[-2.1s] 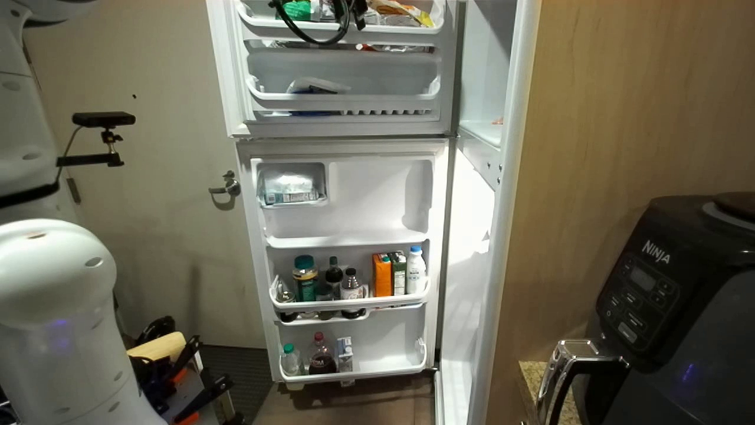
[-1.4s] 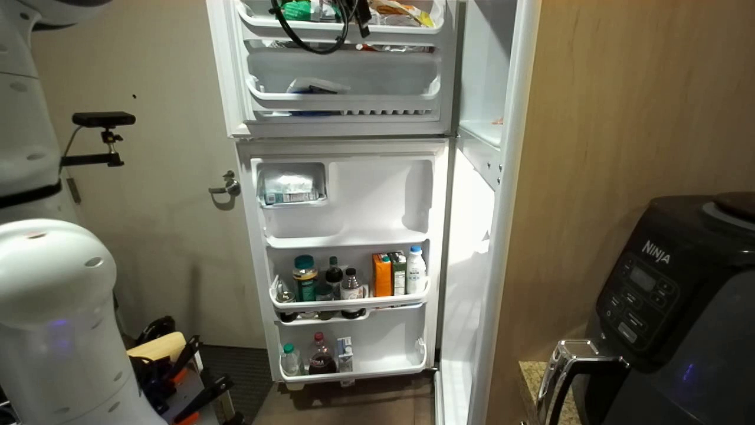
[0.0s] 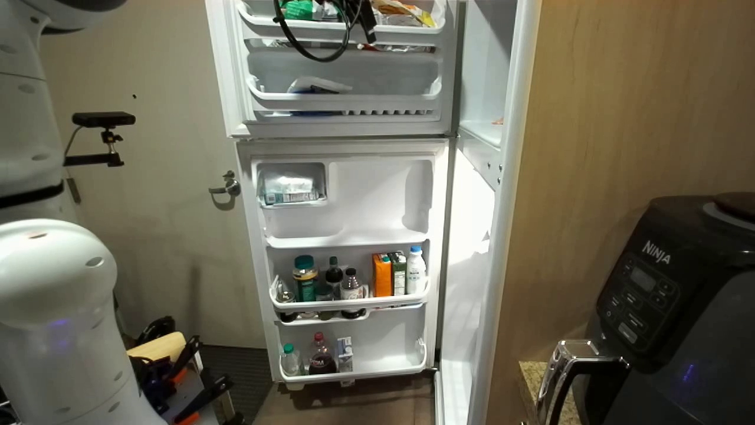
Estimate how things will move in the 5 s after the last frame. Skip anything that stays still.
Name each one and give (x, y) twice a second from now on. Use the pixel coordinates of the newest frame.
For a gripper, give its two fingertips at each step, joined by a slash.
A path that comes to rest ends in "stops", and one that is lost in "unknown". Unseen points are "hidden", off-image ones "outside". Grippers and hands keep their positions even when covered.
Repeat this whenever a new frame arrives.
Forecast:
gripper: (372, 42)/(357, 30) (386, 38)/(372, 26) (411, 28)/(397, 18) outside outside outside outside outside outside outside outside

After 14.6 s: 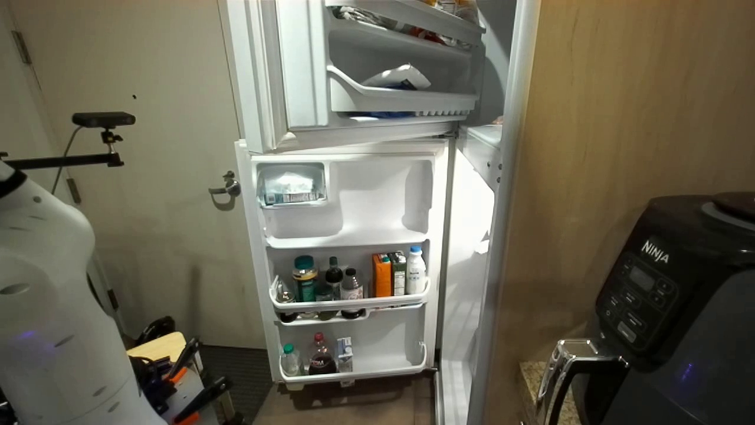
gripper: outside outside/(304, 12) (259, 27)/(249, 39) (220, 57)/(205, 63) (215, 79)/(186, 77) (206, 82)/(166, 73) (189, 80)/(141, 69) (173, 75)/(121, 61) (170, 72)/(120, 59) (171, 67)/(122, 54) (187, 75)/(141, 65)

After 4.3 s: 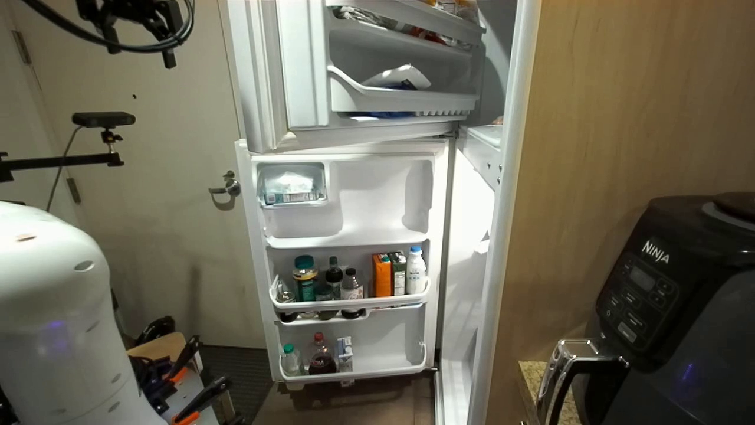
white freezer door: (356, 71) (356, 71) (356, 71) (356, 71) (356, 71) (357, 71) (363, 71) (385, 73) (413, 75) (464, 80) (465, 80)
gripper: (169, 68)/(119, 55) (183, 71)/(135, 61) (197, 79)/(152, 72) (217, 88)/(176, 82) (230, 84)/(191, 78) (230, 81)/(192, 75) (238, 80)/(203, 71) (269, 77)/(242, 67) (364, 62)/(343, 60) (441, 45)/(418, 49) (444, 23)/(422, 32)

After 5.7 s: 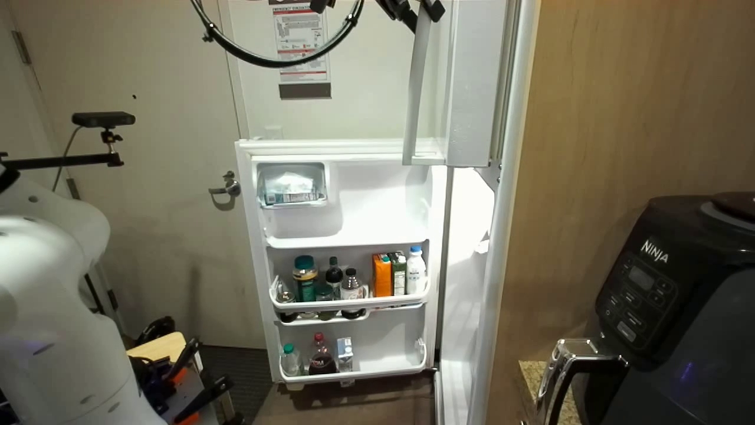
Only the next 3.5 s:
gripper: (445, 22)/(423, 31) outside outside outside (299, 36)/(267, 43) (278, 78)/(244, 81) (265, 83)/(228, 84) (265, 83)/(228, 84)

